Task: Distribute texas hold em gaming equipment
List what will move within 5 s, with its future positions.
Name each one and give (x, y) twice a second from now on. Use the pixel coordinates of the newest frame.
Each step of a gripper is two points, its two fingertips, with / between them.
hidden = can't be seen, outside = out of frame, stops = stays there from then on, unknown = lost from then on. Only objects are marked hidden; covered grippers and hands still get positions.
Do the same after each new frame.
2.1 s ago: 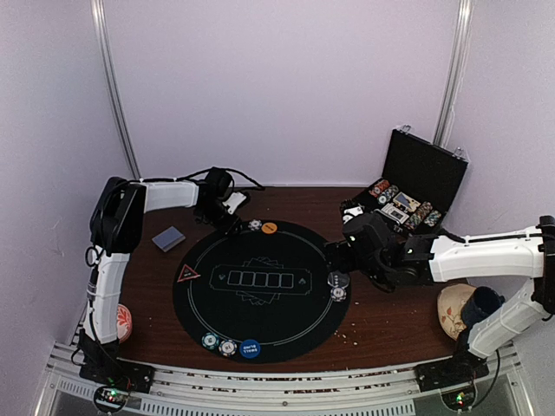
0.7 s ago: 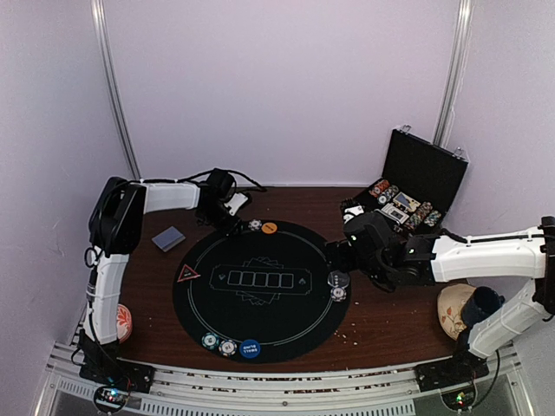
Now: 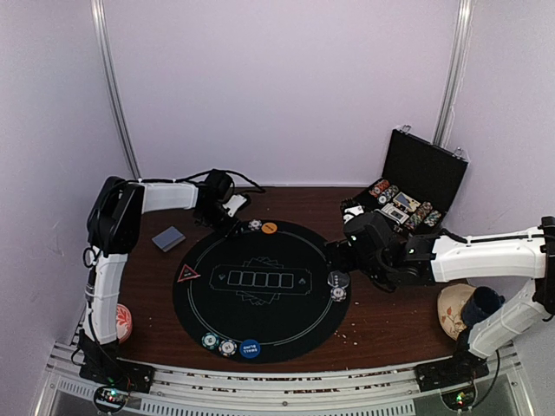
left gripper: (231, 236)/(242, 227) (232, 235)/(242, 226) (236, 234)/(245, 225) (236, 234)/(246, 225) (237, 234)/(247, 225) (238, 234)/(248, 226) (229, 241)/(241, 231) (208, 257)/(220, 246) (186, 274)/(199, 261) (185, 270)/(197, 257) (184, 267)/(195, 253)
right gripper: (330, 270)/(327, 248) (330, 270)/(327, 248) (330, 270)/(327, 248) (330, 270)/(327, 248) (330, 270)/(327, 248) (330, 270)/(327, 248) (343, 265)/(338, 245) (378, 254)/(369, 236) (413, 242)/(400, 227) (413, 249)/(399, 235) (414, 256)/(398, 242)

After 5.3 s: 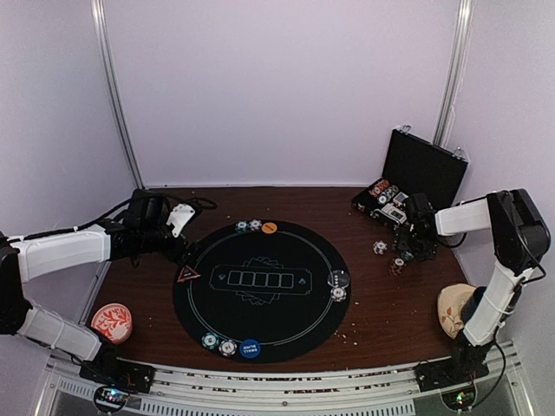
right gripper: (415, 260)/(398, 247) (410, 259)/(401, 250) (410, 259)/(401, 250) (401, 252)/(394, 241) (391, 244)/(387, 232) (374, 241)/(372, 227) (330, 285)/(326, 272) (330, 313)/(328, 299) (335, 317)/(334, 302) (335, 313)/(334, 296) (335, 308)/(333, 288)

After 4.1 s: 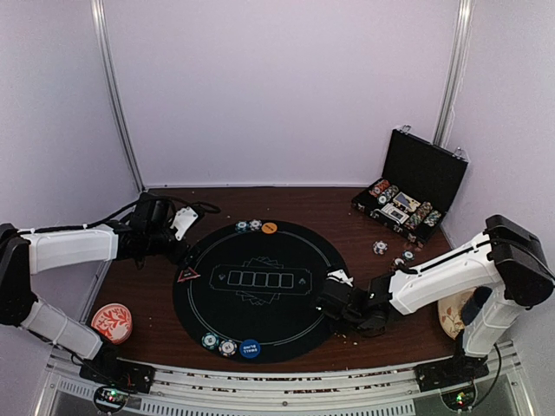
right gripper: (335, 317)/(335, 302) (335, 312)/(334, 294) (335, 307)/(333, 286) (342, 295)/(340, 271) (374, 267)/(374, 243) (385, 263)/(386, 242) (387, 268)/(388, 250) (390, 270)/(391, 255) (390, 270)/(391, 255) (390, 270)/(391, 256) (369, 262)/(369, 248)

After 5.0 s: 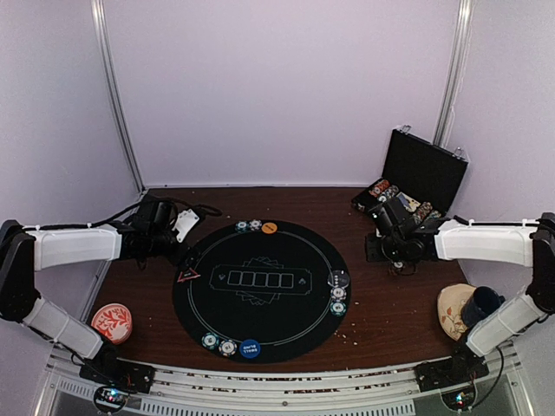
left gripper: (187, 268)/(199, 254) (183, 264)/(195, 249) (179, 261)/(190, 245) (174, 258)/(186, 240) stops
right gripper: (368, 261)/(367, 247) (309, 281)/(309, 267) (251, 302)/(252, 287) (193, 322)/(194, 307) (194, 336)/(195, 321) (195, 339)/(197, 324) (198, 344)/(194, 324) (215, 333)/(210, 311) (294, 289)/(291, 266) (364, 264)/(365, 242) (381, 267)/(383, 247)

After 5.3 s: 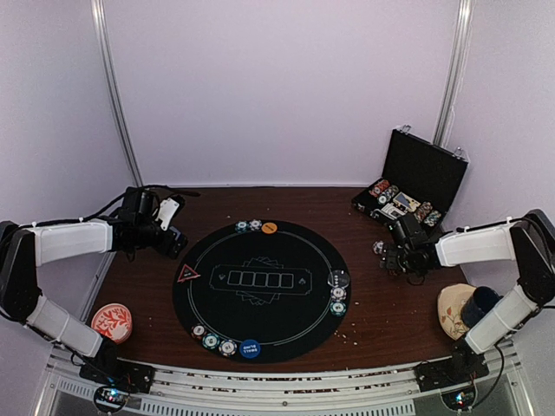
left gripper: (174, 257)/(186, 240) (174, 257)/(186, 240) (174, 257)/(186, 240) (174, 257)/(186, 240) (174, 257)/(186, 240) (174, 257)/(186, 240) (173, 257)/(185, 240) (173, 257)/(185, 240) (188, 263)/(201, 247) (218, 275)/(232, 262) (235, 267)/(250, 256)
right gripper: (382, 269)/(384, 250) (385, 271)/(387, 254) (387, 272)/(388, 258) (388, 272)/(388, 258) (376, 266)/(377, 253) (320, 255)/(319, 241) (253, 259)/(252, 244) (235, 269)/(234, 250) (261, 273)/(258, 249) (321, 275)/(315, 252) (336, 274)/(332, 252)

